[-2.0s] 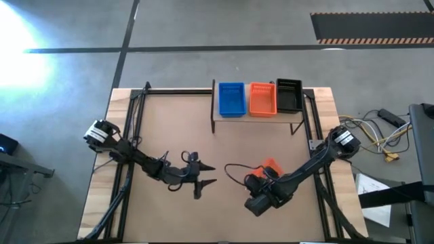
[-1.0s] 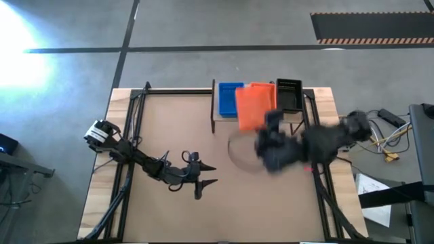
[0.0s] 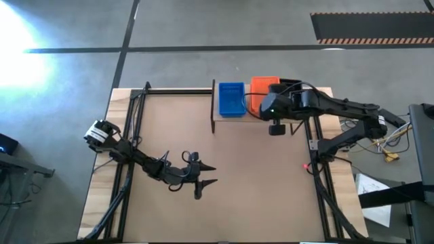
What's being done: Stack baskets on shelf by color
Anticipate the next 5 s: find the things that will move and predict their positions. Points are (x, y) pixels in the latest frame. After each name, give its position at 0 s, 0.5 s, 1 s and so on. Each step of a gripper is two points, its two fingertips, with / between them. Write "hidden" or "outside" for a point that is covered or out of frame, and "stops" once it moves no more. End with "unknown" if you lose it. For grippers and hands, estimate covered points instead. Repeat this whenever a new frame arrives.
robot's right gripper: (266, 109)/(266, 108) (265, 106)/(265, 105) (265, 106)/(266, 100) (281, 111)/(283, 107) (287, 98)/(289, 95) (286, 103)/(287, 102) (285, 107)/(286, 106) (278, 100)/(279, 99) (277, 106)/(278, 105) (284, 103)/(284, 102) (260, 103)/(261, 102)

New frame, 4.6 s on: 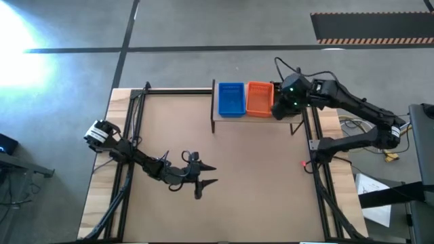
robot's left gripper: (216, 169)/(218, 179) (216, 169)/(218, 179) (216, 169)/(218, 179) (216, 169)/(218, 179) (216, 169)/(218, 179) (216, 170)/(217, 179) (217, 167)/(219, 176) (210, 158)/(210, 160) (188, 135)/(188, 135) (180, 129)/(180, 129) (177, 144)/(177, 144)
robot's right gripper: (279, 101)/(280, 100) (260, 105)/(261, 104) (268, 108)/(269, 107) (273, 106)/(274, 105) (259, 108)/(260, 107) (260, 161)/(260, 159) (284, 158)/(284, 158) (286, 153)/(286, 153) (281, 153)/(281, 153) (275, 148)/(275, 148) (272, 150)/(272, 150)

